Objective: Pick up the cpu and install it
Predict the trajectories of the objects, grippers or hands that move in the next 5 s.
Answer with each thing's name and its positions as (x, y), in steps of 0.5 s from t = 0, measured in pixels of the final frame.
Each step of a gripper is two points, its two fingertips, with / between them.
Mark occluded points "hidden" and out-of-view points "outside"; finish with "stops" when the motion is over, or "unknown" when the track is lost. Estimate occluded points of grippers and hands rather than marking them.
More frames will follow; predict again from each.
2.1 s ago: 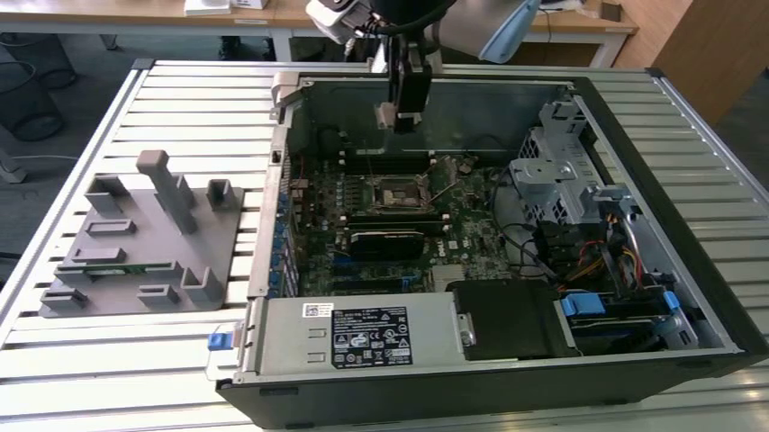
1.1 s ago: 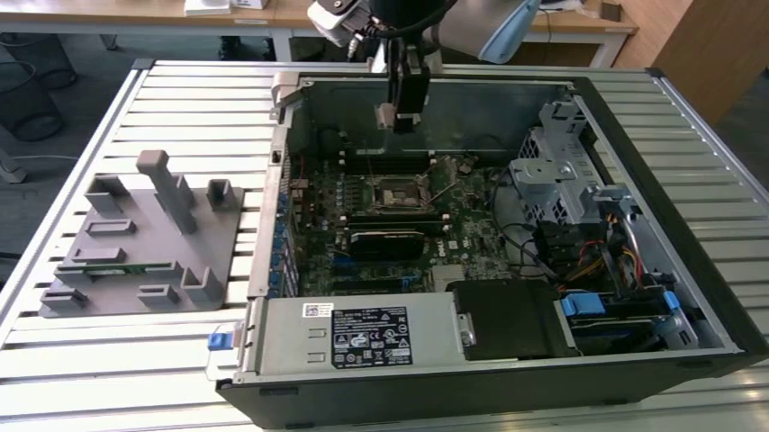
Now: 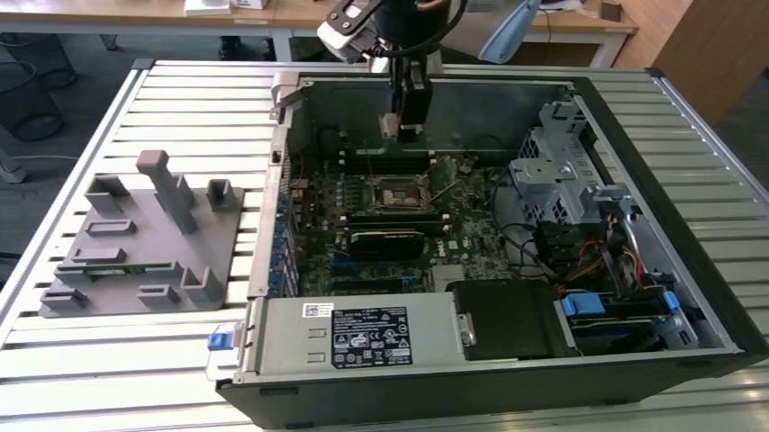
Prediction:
square silver CPU: (402, 126) (402, 131) (402, 135) (404, 138) (404, 140) (404, 144) (405, 149) (404, 153) stops
gripper: (403, 146)/(398, 124) (403, 151)/(398, 129) (402, 155)/(397, 133) (405, 158)/(400, 136) (405, 160)/(401, 138) (405, 163)/(400, 141) (405, 168)/(400, 146) (404, 172)/(399, 150) stops

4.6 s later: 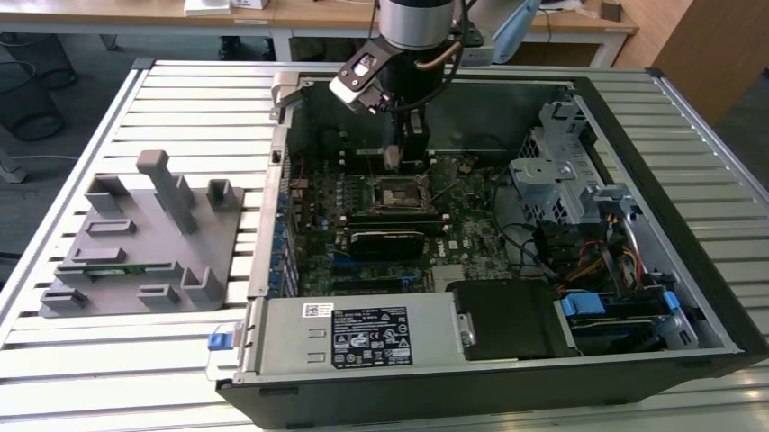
square silver CPU: (404, 157) (403, 158) (403, 159) (403, 160) (402, 163) (401, 166) (401, 170) (401, 174) (401, 178) stops
gripper: (404, 177)/(399, 155) (404, 178)/(399, 156) (403, 178)/(399, 156) (403, 179)/(399, 157) (403, 183)/(398, 161) (402, 186)/(398, 165) (402, 189)/(398, 167) (402, 194)/(398, 172) (401, 198)/(398, 177) stops

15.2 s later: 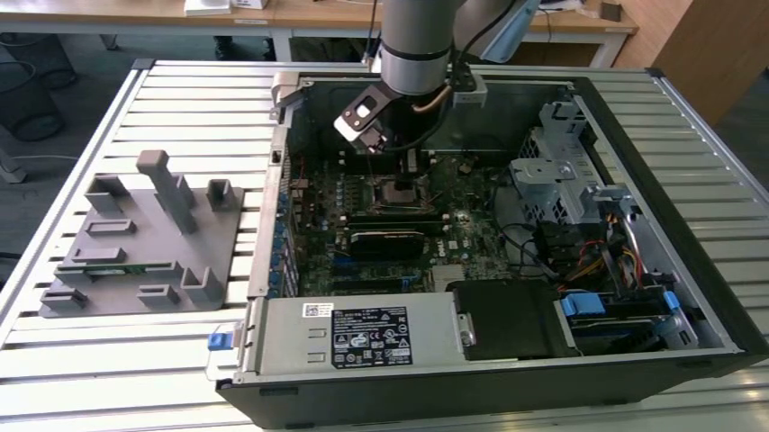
gripper: (401, 195)/(400, 189) (400, 192)/(400, 191) (400, 191)/(400, 191) (401, 190)/(400, 190) (401, 189)/(401, 189) (401, 188)/(401, 187) (401, 185)/(401, 185) (401, 183)/(401, 183) stops

